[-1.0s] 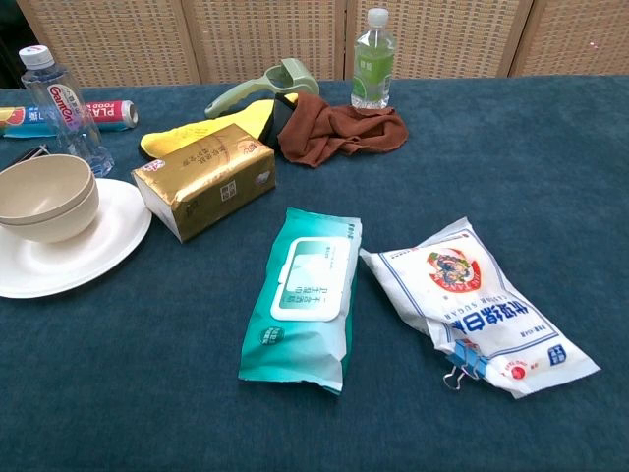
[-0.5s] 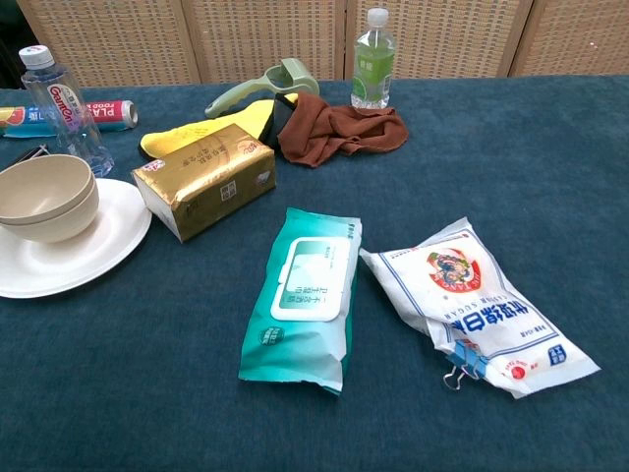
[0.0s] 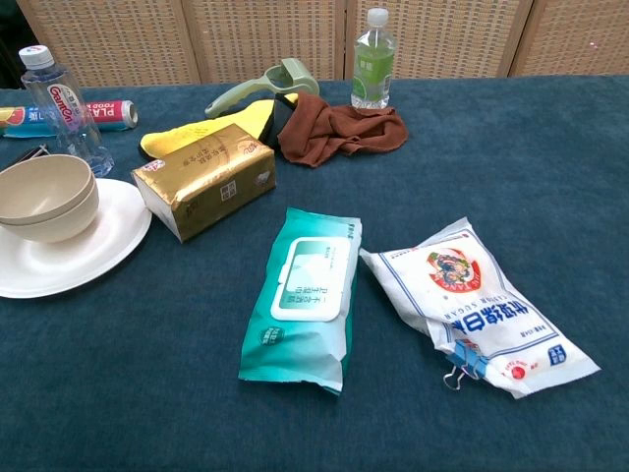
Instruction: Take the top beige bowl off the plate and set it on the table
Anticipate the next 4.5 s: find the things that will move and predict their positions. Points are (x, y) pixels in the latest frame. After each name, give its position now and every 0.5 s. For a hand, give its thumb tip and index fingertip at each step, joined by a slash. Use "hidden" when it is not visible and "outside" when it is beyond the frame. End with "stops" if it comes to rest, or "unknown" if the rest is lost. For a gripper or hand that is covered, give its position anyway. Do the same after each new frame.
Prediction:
beige bowl: (43, 195) (43, 195) (43, 195) (42, 193) (38, 190) (32, 177) (43, 139) (73, 229) (105, 278) (118, 290)
five-fingered robot hand: outside outside outside (1, 236)/(6, 207) (5, 224)/(2, 211) (4, 212)/(0, 200) (9, 182)/(2, 170) (32, 275)/(25, 265) (59, 338)/(40, 314) (24, 322)/(30, 272)

